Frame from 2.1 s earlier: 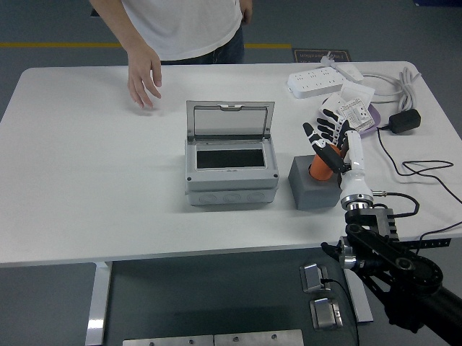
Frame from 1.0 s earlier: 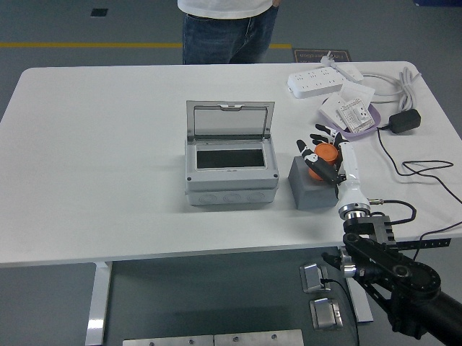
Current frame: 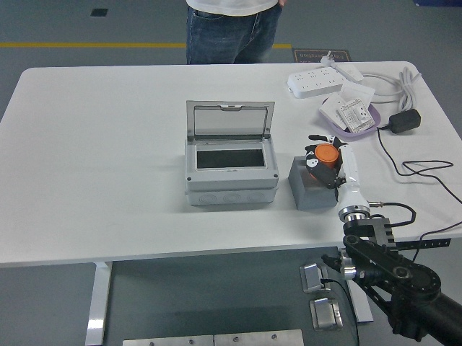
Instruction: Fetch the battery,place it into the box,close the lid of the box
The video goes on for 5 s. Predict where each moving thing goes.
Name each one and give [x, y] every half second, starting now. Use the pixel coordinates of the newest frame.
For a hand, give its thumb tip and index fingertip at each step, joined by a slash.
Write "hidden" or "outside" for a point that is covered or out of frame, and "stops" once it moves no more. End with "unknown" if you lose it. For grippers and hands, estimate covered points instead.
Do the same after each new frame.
orange cylindrical battery: [323, 163] [320, 164] [319, 159] [312, 148] [292, 143] [266, 144] [239, 143] [225, 141] [226, 142] [224, 146] [223, 146]
white and black robot hand: [308, 152]/[310, 137] [306, 155]/[305, 142] [302, 147]/[301, 134] [293, 140]/[290, 127] [273, 148]/[270, 132] [251, 153]/[247, 138] [225, 151]/[221, 137] [212, 149]/[207, 135] [212, 150]/[208, 136] [211, 153]/[207, 139] [208, 153]/[205, 140]
human hand on the left: outside outside outside outside outside outside outside [228, 28]/[227, 44] [222, 111]/[217, 126] stops
human hand on the right: outside outside outside [271, 6]/[272, 11] [261, 12]/[260, 20] [248, 16]/[245, 27] [238, 16]/[234, 30] [239, 18]/[237, 32] [241, 17]/[240, 30] stops

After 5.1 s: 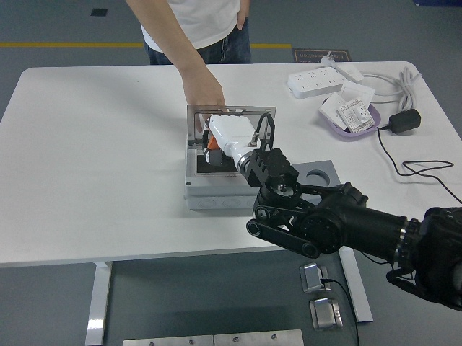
orange cylindrical battery: [222, 146] [239, 161] [244, 163] [234, 164] [220, 166] stops
transparent hinged box lid: [230, 125] [231, 123] [231, 124] [230, 125] [230, 125] [230, 125] [230, 125] [230, 127] [230, 133] [231, 149] [231, 157]
white and black robot hand: [207, 153]/[204, 141] [202, 141]/[204, 128] [208, 103]/[210, 94] [216, 79]/[220, 75] [221, 78]/[227, 76] [209, 79]/[226, 80] [205, 85]/[224, 90] [204, 98]/[224, 102] [200, 109]/[222, 111] [195, 124]/[219, 125] [209, 123]/[235, 124]
human hand on the left: [223, 114]/[217, 130] [222, 113]/[218, 130] [191, 92]/[189, 105] [181, 96]/[185, 110] [201, 119]/[210, 137] [226, 113]/[231, 130] [227, 115]/[231, 134] [227, 116]/[231, 134] [227, 112]/[225, 129] [227, 113]/[222, 127] [225, 114]/[222, 129]

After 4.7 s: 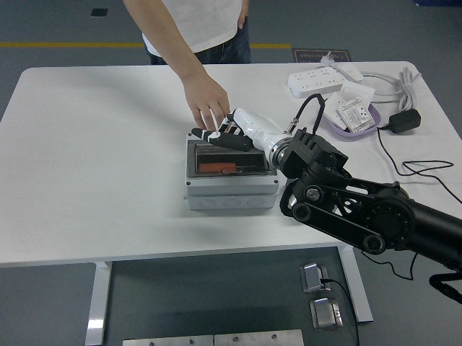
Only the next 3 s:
white and black robot hand: [193, 131]/[219, 132] [219, 117]/[245, 119] [284, 75]/[290, 92] [353, 59]/[346, 71] [373, 61]/[360, 69] [377, 65]/[362, 72] [375, 68]/[362, 74]
human hand on the left: [228, 115]/[222, 128] [223, 113]/[221, 130] [200, 142]/[191, 151] [195, 149]/[184, 158] [205, 149]/[191, 173] [214, 147]/[200, 180] [216, 144]/[206, 174]

